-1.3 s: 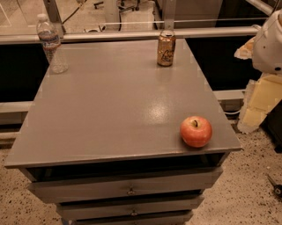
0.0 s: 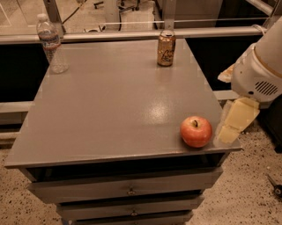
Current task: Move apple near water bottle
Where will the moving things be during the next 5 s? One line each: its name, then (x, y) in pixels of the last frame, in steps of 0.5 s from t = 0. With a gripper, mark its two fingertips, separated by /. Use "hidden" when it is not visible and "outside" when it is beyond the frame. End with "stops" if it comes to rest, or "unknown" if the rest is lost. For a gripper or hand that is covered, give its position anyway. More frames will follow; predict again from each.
red apple: (196, 131) (196, 131) (196, 131) (196, 131) (194, 130) (199, 114) (207, 92) (170, 86) (133, 75) (112, 64) (98, 57)
robot gripper with yellow fingers: (221, 143)/(220, 77) (208, 154)/(210, 89) (204, 160)/(207, 96) (196, 152)/(199, 111) (191, 145)/(194, 115) (197, 130)/(199, 99) (205, 109)/(208, 77) (169, 102)/(172, 71) (133, 90)/(135, 62) (111, 79)/(114, 51) (98, 71)/(100, 45)

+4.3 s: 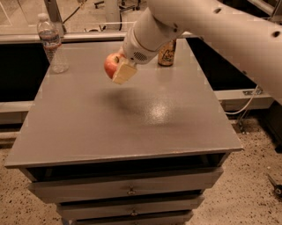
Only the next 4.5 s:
red apple: (117, 66) (103, 59) (92, 59) (82, 61) (78, 65) (77, 63) stops
robot gripper with yellow fingers: (116, 81)/(118, 53) (102, 73)/(105, 47) (91, 72)/(94, 47) (81, 74)/(85, 51) (75, 76)/(80, 54) (74, 74)/(79, 53) (72, 77)/(79, 47) (75, 80)/(84, 40) (88, 78)/(98, 34) (105, 78)/(114, 30)

